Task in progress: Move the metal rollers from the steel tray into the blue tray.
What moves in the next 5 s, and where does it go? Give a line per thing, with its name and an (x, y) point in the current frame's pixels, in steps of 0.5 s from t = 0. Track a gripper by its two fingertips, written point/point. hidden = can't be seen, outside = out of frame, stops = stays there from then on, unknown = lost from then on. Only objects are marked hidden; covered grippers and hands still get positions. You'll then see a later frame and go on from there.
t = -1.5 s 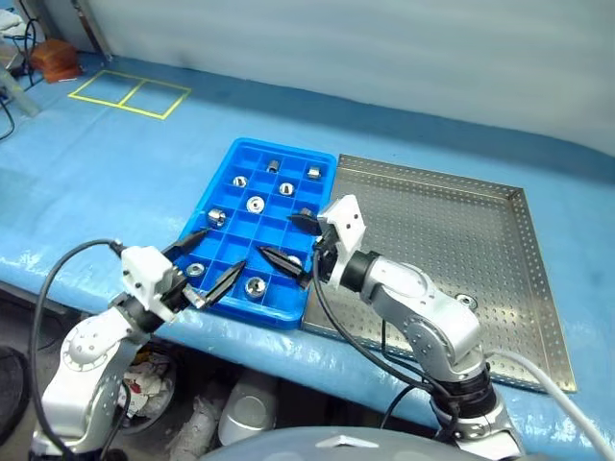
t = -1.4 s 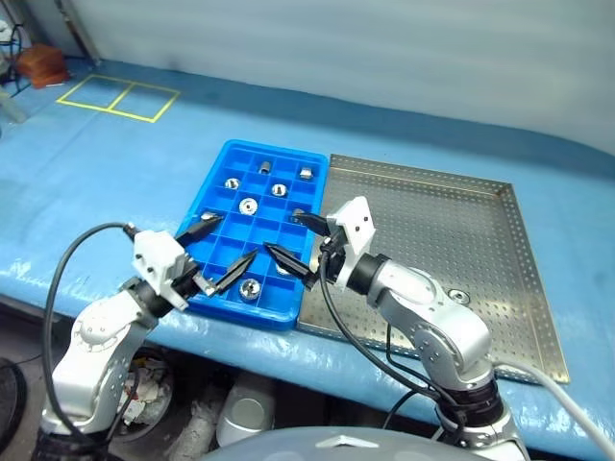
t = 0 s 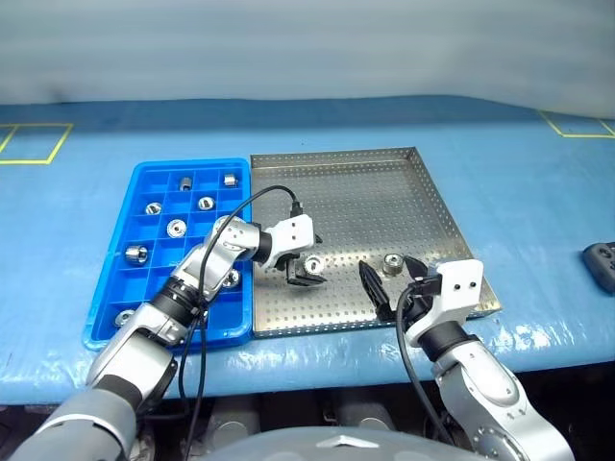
metal roller: (313, 265) (309, 262) (279, 239) (224, 222) (187, 246) (197, 256) (196, 267) (189, 273) hidden (157, 288) (138, 301)
metal roller: (393, 264) (391, 263) (391, 263) hidden (426, 279) (430, 283) hidden hidden (394, 264) (387, 261) (370, 255)
left gripper: (322, 240)/(327, 279) (316, 255)/(320, 281) (282, 230)/(292, 247) (220, 210)/(240, 221) (181, 233)/(204, 242) (186, 236)/(225, 246) (216, 206)/(258, 223) (264, 185)/(298, 212) (315, 204)/(341, 238) (348, 221)/(373, 254) (364, 229)/(385, 260)
right gripper: (360, 260)/(405, 256) (357, 258)/(401, 253) (335, 251)/(377, 241) (301, 248)/(339, 228) (279, 255)/(311, 230) (280, 258)/(313, 234) (301, 250)/(337, 230) (345, 244)/(387, 235) (381, 253)/(428, 256) (384, 266)/(432, 269) (396, 273)/(447, 280)

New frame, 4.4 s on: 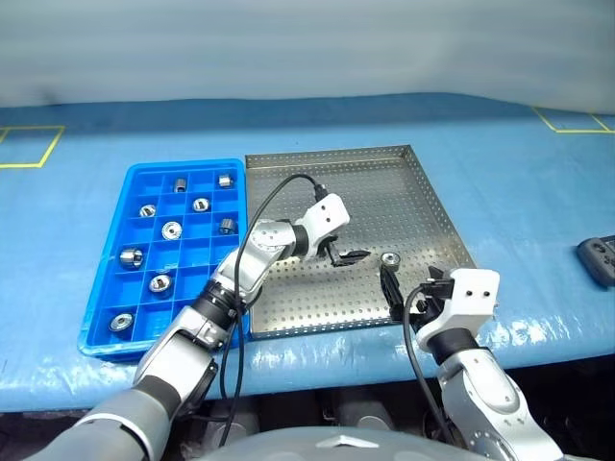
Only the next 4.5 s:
metal roller: (160, 285) (142, 299) (125, 311) (120, 316) (131, 306) hidden hidden (175, 275) hidden hidden
metal roller: (390, 262) (374, 256) (357, 251) (342, 238) (307, 196) (237, 206) hidden hidden hidden hidden
left gripper: (345, 219)/(371, 253) (360, 227)/(383, 258) (370, 234)/(388, 260) (355, 222)/(368, 235) (315, 173)/(336, 183) (232, 190)/(255, 194) (219, 210)/(243, 213) (209, 220)/(236, 223) (198, 205)/(240, 210) (206, 197)/(250, 206)
right gripper: (381, 265)/(430, 267) (393, 271)/(444, 278) (403, 276)/(456, 286) (397, 267)/(449, 274) (350, 240)/(397, 234) (294, 243)/(335, 227) (297, 249)/(336, 233) (301, 253)/(341, 238) (313, 253)/(354, 239) (329, 256)/(371, 241)

